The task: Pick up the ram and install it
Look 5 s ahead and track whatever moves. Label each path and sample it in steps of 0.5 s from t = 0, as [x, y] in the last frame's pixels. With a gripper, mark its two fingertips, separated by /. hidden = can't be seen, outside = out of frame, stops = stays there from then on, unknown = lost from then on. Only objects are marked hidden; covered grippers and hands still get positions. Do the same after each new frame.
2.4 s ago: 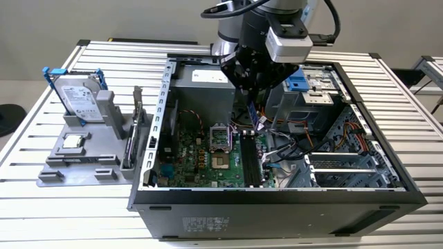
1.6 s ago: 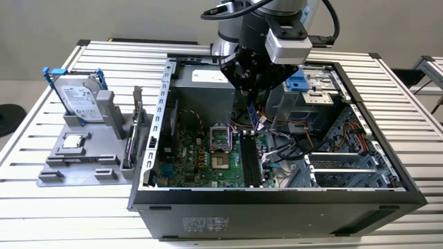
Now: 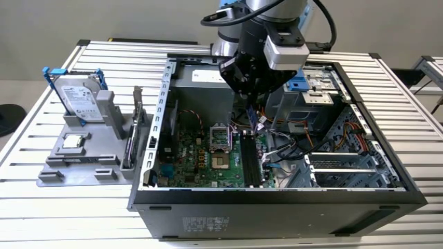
blue RAM stick: [248, 107] [248, 107] [248, 108] [248, 108] [248, 110] [248, 111] [248, 112] [248, 113] [248, 114] stops
gripper: [248, 105]/[248, 105] [248, 107]/[248, 107] [248, 107]/[248, 107] [248, 107]/[248, 107] [248, 109]/[248, 109] [248, 110]/[248, 110] [248, 111]/[248, 111] [248, 112]/[248, 112] [248, 113]/[248, 113] stops

